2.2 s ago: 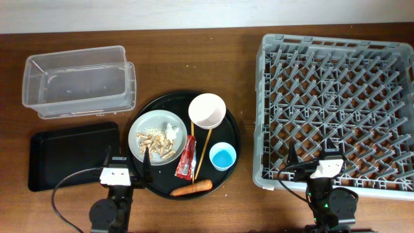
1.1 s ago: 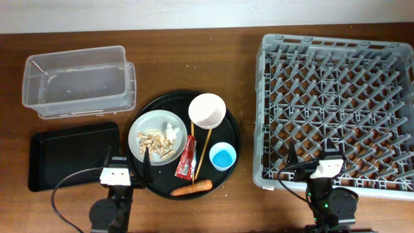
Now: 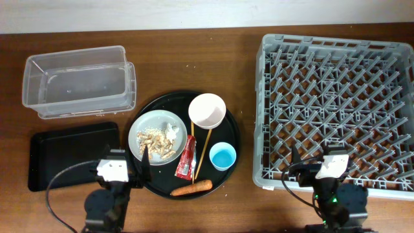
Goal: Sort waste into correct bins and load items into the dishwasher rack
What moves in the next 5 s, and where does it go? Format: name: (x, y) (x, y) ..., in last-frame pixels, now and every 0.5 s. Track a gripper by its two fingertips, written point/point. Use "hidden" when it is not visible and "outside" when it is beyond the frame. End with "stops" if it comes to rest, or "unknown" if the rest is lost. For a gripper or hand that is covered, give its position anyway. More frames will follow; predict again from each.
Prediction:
crumpled white tissue: (171, 132) (171, 132) hidden hidden hidden hidden (113, 95) (102, 78) stops
robot's left gripper: (110, 146)/(145, 147) (113, 136)/(149, 138) (117, 124)/(152, 127) (162, 130)/(181, 133) (166, 128)/(176, 130) (164, 113)/(164, 113) (90, 70)/(112, 67) (169, 130)/(187, 133) (186, 158)/(202, 167) (185, 163)/(198, 169) (193, 167)/(193, 167)

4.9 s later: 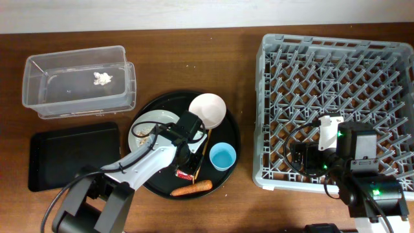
red wrapper: (188, 160) (187, 150) hidden (115, 83) stops
blue cup: (223, 156) (223, 156) (223, 156) (223, 156) (221, 157) (218, 158) (218, 110) (235, 114) (240, 115) (245, 115) (244, 113)
robot's left gripper: (189, 165)/(194, 168) (184, 138)/(184, 138) (97, 65)/(104, 63) (157, 103)/(174, 105) (205, 153)/(217, 160) (209, 152)/(209, 152) (207, 105)/(207, 105) (224, 107)/(224, 107) (233, 109)/(233, 109) (234, 109)/(234, 109) (208, 102)/(216, 102)
robot's right gripper: (291, 146)/(326, 143) (291, 146)/(326, 143) (291, 146)/(326, 143) (291, 146)/(326, 143) (291, 146)/(326, 143) (291, 147)/(326, 144) (249, 128)/(265, 112) (245, 133)/(248, 110) (247, 132)/(247, 108) (247, 128)/(247, 110) (246, 123)/(249, 111)

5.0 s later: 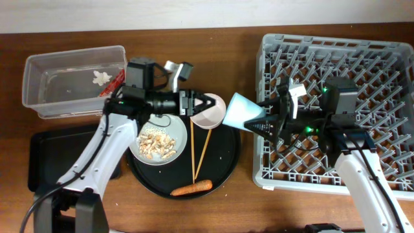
blue cup: (244, 113) (288, 108) (383, 148) (377, 152) (372, 156) (372, 156) (372, 156) (372, 156) (372, 156) (372, 156) hidden
pale pink bowl: (207, 111) (207, 111) (207, 111) (207, 111) (207, 111) (207, 111) (209, 113) (237, 113) (302, 101) (367, 89) (391, 85)
robot's left gripper: (208, 102)/(216, 102) (142, 122)/(163, 120) (137, 121)/(159, 120) stops
robot's right gripper: (246, 123)/(249, 111) (285, 115)/(298, 114) (377, 143)/(392, 155) (363, 140)/(386, 160) (288, 99)/(309, 101) (216, 104)/(232, 100) (225, 110)/(229, 109) (231, 101)/(231, 101) (383, 63)/(384, 63) (408, 83)/(408, 83) (388, 80)/(394, 80)

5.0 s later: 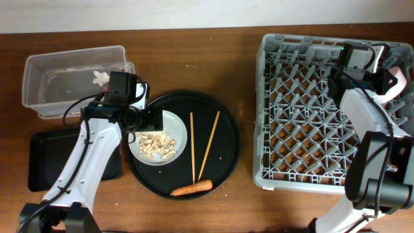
pale pink bowl: (391, 85) hidden hidden (360, 83) stops
wooden chopstick: (209, 146) (209, 146) (209, 146) (209, 146) (209, 146) (211, 145) (213, 145) (218, 135) (243, 117) (267, 121) (271, 132)
robot's left gripper: (135, 121)/(161, 120) (135, 121)/(161, 120) (133, 121)/(163, 120) (105, 131)/(136, 123) stops
robot's right gripper: (391, 81)/(396, 81) (359, 75)/(387, 73) (292, 87)/(321, 84) (191, 133)/(216, 122) (203, 145)/(215, 146) (210, 144)/(222, 145) (209, 143)/(220, 144) (206, 141)/(206, 141) (272, 100)/(272, 100) (267, 118)/(276, 118) (204, 121)/(217, 118)

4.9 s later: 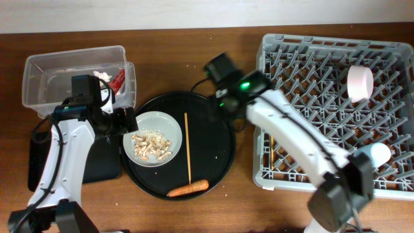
wooden chopstick: (188, 148) (188, 148) (189, 146) (194, 142) (264, 115) (272, 128) (270, 133) stops
robot's left gripper: (105, 132)/(135, 124) (105, 132)/(135, 124) (105, 132)/(135, 124) (105, 132)/(135, 124) (105, 132)/(135, 124) (105, 132)/(135, 124) (116, 123)/(146, 116) (167, 125)/(196, 128) (174, 140)/(187, 142) (179, 141)/(179, 141) (179, 136)/(179, 136)
robot's right gripper: (215, 112)/(228, 110) (183, 150)/(195, 146) (187, 155)/(199, 151) (193, 150)/(193, 150) (269, 104)/(269, 104) (270, 125)/(275, 126) (303, 108)/(330, 116) (314, 131)/(341, 141) (312, 132)/(338, 142) stops

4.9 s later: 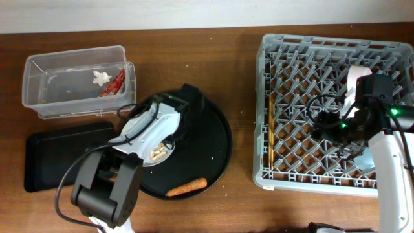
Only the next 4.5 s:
gray plate: (148, 138) (151, 129) (125, 127) (114, 130) (102, 133) (92, 135) (89, 133) (87, 129) (86, 129) (118, 120)
food scraps with rice: (146, 146) (149, 138) (127, 137) (113, 143) (100, 149) (88, 154) (87, 157) stops
robot's left gripper: (178, 141)/(178, 141) (179, 131)/(179, 131) (158, 123)/(158, 123) (126, 125)/(126, 125) (114, 122)/(114, 122) (97, 120)/(97, 120) (86, 118)/(86, 118) (86, 114)/(86, 114) (86, 115)/(86, 115) (104, 114)/(104, 114)

